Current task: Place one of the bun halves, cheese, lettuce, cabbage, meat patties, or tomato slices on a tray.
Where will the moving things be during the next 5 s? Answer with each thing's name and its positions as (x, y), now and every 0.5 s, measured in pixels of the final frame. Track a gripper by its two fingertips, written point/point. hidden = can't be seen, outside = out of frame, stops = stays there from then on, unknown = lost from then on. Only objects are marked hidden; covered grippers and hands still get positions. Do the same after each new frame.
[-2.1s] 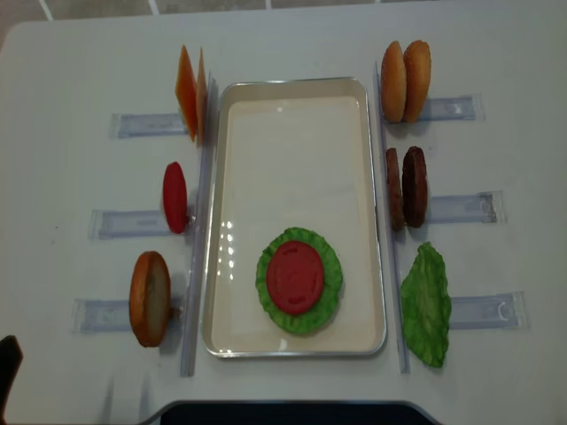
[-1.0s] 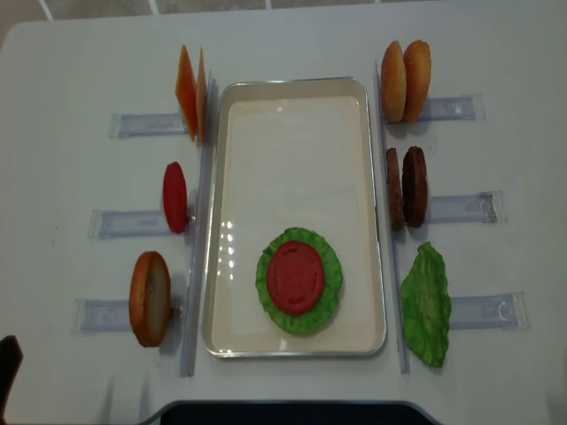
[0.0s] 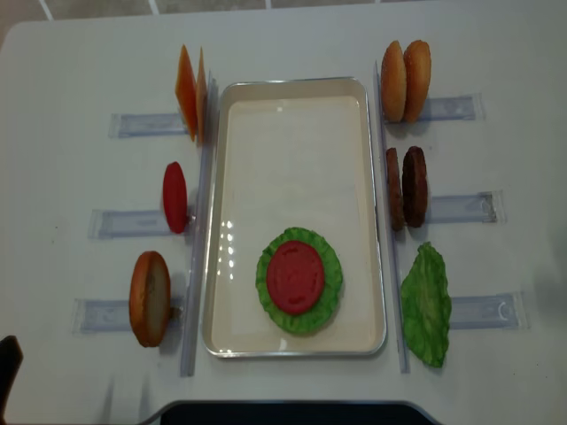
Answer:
brown meat patty: (395, 189) (395, 189) (395, 189) (395, 189) (395, 189) (395, 189) (395, 189) (395, 189) (391, 186) (382, 181) (372, 175)
right gripper: outside (538, 179)/(565, 188) (485, 155)/(543, 164) (428, 157)/(486, 163) (380, 162)/(433, 166) (357, 184)/(409, 182) (356, 193)/(406, 189) (361, 196)/(405, 191) (366, 194)/(401, 189) (363, 182)/(392, 181) (360, 171)/(383, 172)

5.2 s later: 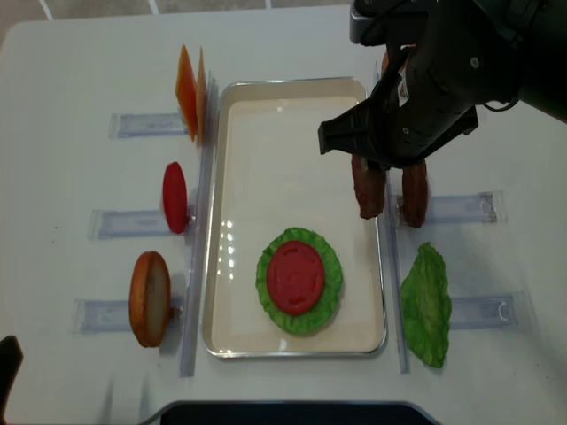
brown meat patty: (369, 173) (341, 195) (313, 217) (285, 239) (285, 248) (287, 257) (289, 266) (292, 269) (296, 272) stops
right gripper: (359, 166)/(379, 168) (335, 189)/(353, 191) (312, 211)/(327, 214) (289, 234)/(300, 236) (290, 243)/(302, 243) (292, 251)/(305, 250) (294, 260)/(307, 256) (308, 245)/(329, 244) (324, 228)/(352, 230) (421, 190)/(448, 192) (520, 188)/(536, 189)

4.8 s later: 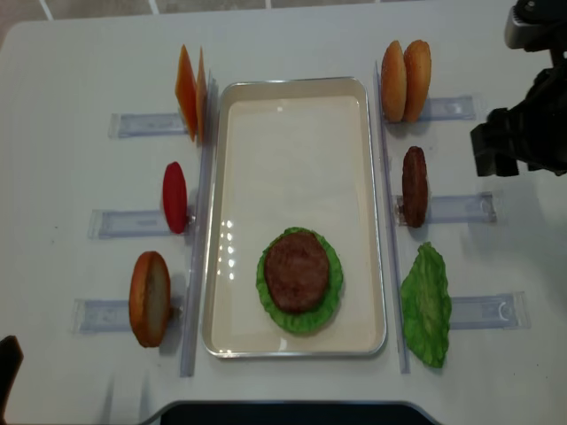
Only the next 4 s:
right gripper: (483, 174)/(509, 174) (560, 203)/(565, 204) outside outside outside outside outside outside outside

